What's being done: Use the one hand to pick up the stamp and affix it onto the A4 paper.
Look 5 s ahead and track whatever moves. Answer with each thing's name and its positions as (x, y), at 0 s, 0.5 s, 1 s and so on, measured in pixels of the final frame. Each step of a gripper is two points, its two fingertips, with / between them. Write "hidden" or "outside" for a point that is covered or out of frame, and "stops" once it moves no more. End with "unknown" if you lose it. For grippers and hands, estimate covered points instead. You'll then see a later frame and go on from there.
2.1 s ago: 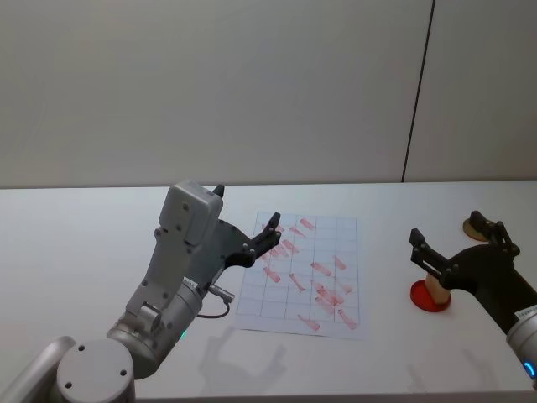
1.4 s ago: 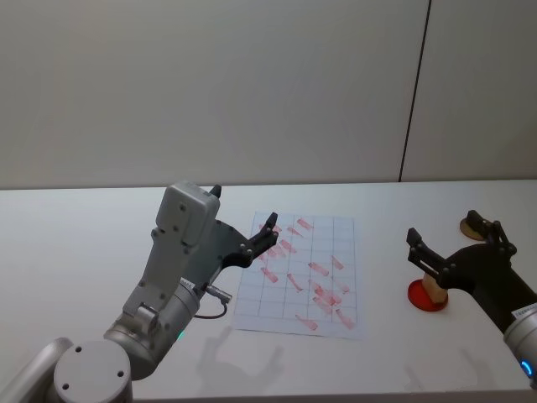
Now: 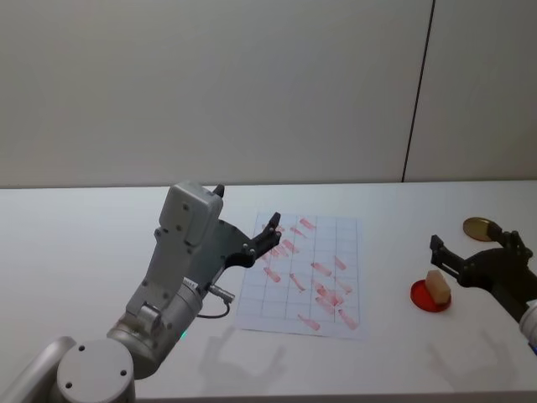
wooden stamp: (438, 287) (438, 287) (438, 287) (438, 287) (438, 287) (438, 288) (437, 290) (438, 290) (432, 269) (400, 236) (350, 257)
robot's right gripper: (431, 240)/(483, 227) (434, 241)/(483, 233) (423, 251)/(470, 246) (412, 267)/(456, 263) (416, 276)/(444, 273) (427, 279)/(437, 278) (430, 285)/(440, 284) (431, 290)/(441, 289) (422, 266)/(432, 264) (390, 223)/(400, 221) (336, 252)/(345, 248)

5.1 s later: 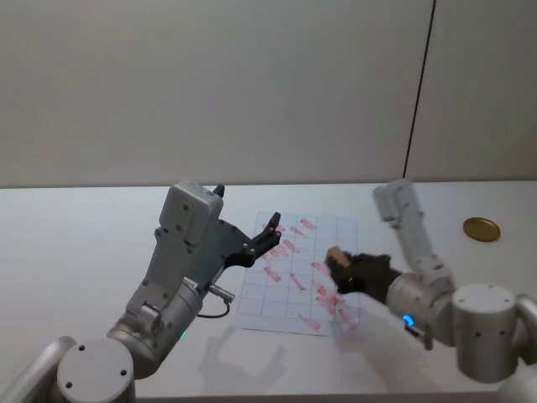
wooden stamp: (339, 264) (315, 293) (306, 306) (304, 310) (303, 310) (303, 282) (330, 233) (378, 222) (420, 241) (428, 264) (429, 275)
robot's right gripper: (327, 261)/(336, 257) (301, 294)/(310, 288) (296, 308)/(305, 302) (295, 313)/(304, 308) (295, 316)/(304, 311) (292, 286)/(301, 281) (312, 221)/(322, 217) (372, 211)/(382, 207) (410, 241)/(421, 238) (416, 260)/(427, 258) (418, 272)/(429, 269)

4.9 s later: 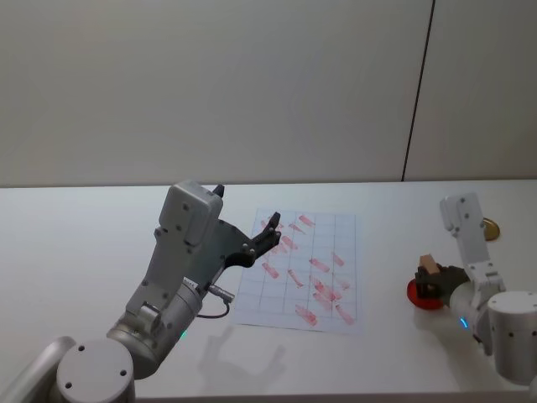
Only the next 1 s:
wooden stamp: (429, 273) (430, 284) (430, 284)
robot's right gripper: (418, 269)/(428, 267) (411, 277)/(438, 270) (403, 256)/(448, 243)

